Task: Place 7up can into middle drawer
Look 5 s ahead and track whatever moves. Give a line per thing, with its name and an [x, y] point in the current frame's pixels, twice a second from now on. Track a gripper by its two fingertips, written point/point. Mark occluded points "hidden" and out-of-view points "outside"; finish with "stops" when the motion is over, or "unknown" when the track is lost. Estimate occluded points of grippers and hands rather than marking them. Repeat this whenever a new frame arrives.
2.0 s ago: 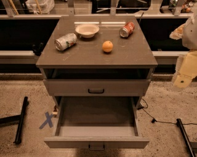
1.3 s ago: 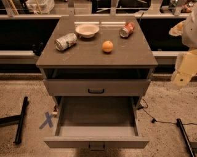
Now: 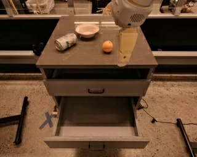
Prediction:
robot gripper: [122, 65]/[103, 14] [118, 64]/[100, 18] [114, 62]/[96, 22] [109, 61]/[91, 24] [100, 58]/[82, 22] [92, 55]/[74, 20] [87, 52]/[71, 19] [85, 51]/[72, 19] [81, 51]/[72, 18] [75, 50]/[66, 17] [71, 51]/[63, 18]

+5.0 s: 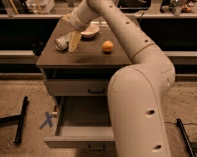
silver 7up can: [66, 42] [66, 42] [66, 42] [66, 42] [66, 42] [65, 42] [64, 42] [64, 40] [69, 41] [74, 49] [76, 52]
robot gripper: [71, 51]/[63, 18] [69, 53]/[62, 20] [68, 53]/[62, 22] [67, 54]/[62, 24] [66, 52]/[62, 30] [64, 50]/[60, 34] [62, 48]/[60, 34] [64, 46]/[60, 32] [68, 48]/[64, 33] [73, 56]/[68, 41] [75, 59]/[71, 44]

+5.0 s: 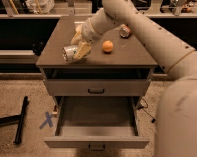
silver 7up can: [76, 52] [85, 66] [93, 79] [100, 89] [103, 95] [106, 100] [110, 106] [111, 112] [111, 112] [111, 114] [111, 115]
robot gripper: [75, 59]/[71, 44] [83, 72]/[80, 57] [90, 85]/[89, 70] [96, 96]/[96, 81] [99, 101]/[100, 87] [103, 107]/[104, 93] [106, 112]/[107, 99] [107, 117]/[109, 105] [107, 117]/[109, 105] [107, 119]/[110, 108] [106, 119]/[109, 109]

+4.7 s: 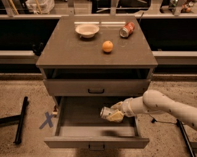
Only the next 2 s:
silver 7up can: [111, 115] [110, 115] [110, 116] [110, 117] [110, 118]
robot gripper: [107, 119]/[110, 108] [106, 120]/[109, 109] [106, 121]/[111, 107] [106, 123]/[115, 105] [106, 125]/[119, 102]

